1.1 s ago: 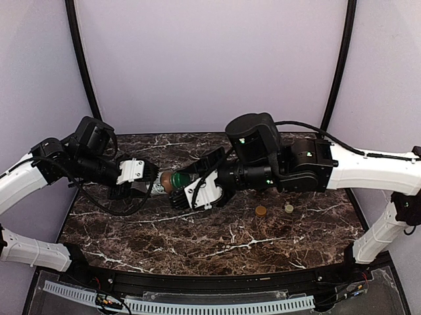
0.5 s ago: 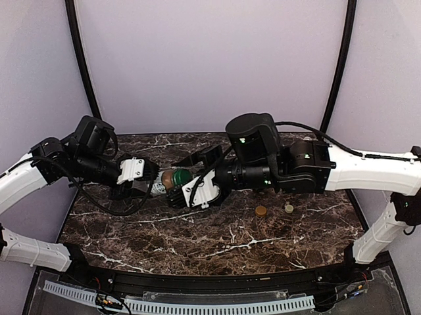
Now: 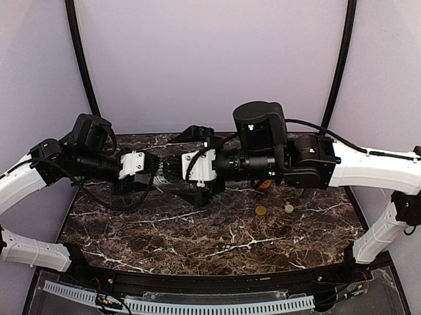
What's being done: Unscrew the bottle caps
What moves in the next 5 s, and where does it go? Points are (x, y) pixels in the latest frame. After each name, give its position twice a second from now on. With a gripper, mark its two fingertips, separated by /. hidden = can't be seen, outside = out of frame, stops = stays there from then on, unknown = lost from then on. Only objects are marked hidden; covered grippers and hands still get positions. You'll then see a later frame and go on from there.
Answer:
coffee bottle with white label: (157, 175) (157, 147) (156, 146) (155, 145) (157, 161) (155, 167) (145, 145) (145, 146) (146, 147) (148, 148) (161, 150)
green bottle cap: hidden (184, 142) (181, 140) (180, 139) (185, 145) (193, 152) hidden hidden (228, 215) stops
robot's left gripper: (155, 171)/(155, 188) (152, 144)/(155, 160) (150, 140)/(154, 156) (149, 140)/(154, 155) (153, 160)/(154, 177) (150, 166)/(152, 182) (137, 150)/(143, 163) (136, 151)/(142, 164) (141, 155)/(146, 168) (147, 157)/(150, 170) (147, 156)/(150, 169)
robot's right gripper: (173, 188)/(171, 142) (184, 117)/(205, 111) (176, 136)/(192, 135) (178, 136)/(186, 136) (184, 166)/(186, 153) (210, 149)/(215, 139) (224, 211)/(230, 204) (225, 216)/(231, 210) (199, 184)/(215, 168) (155, 132)/(164, 111) (147, 129)/(151, 120)

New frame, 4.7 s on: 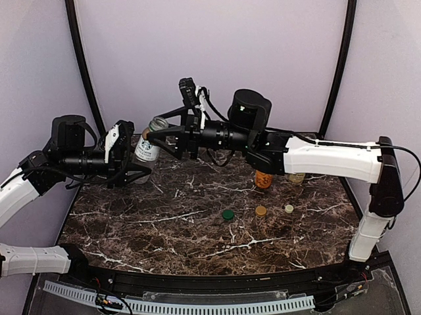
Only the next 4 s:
coffee bottle with white label: (148, 149) (172, 150) (205, 154) (222, 164) (225, 167) stops
robot's left gripper: (147, 157)/(150, 170) (146, 151)/(151, 173) (125, 164)/(141, 182) (102, 184)/(122, 188) (95, 182)/(115, 184) (95, 182)/(114, 183) (95, 184)/(115, 185) (93, 183)/(113, 185) (89, 183)/(109, 185)
robot's right gripper: (148, 136)/(155, 121) (147, 130)/(151, 121) (201, 136)/(209, 129) (217, 152)/(224, 146) (219, 155)/(227, 150) (213, 159)/(233, 147) (219, 136)/(241, 126) (328, 118)/(352, 123) (335, 176)/(357, 182)

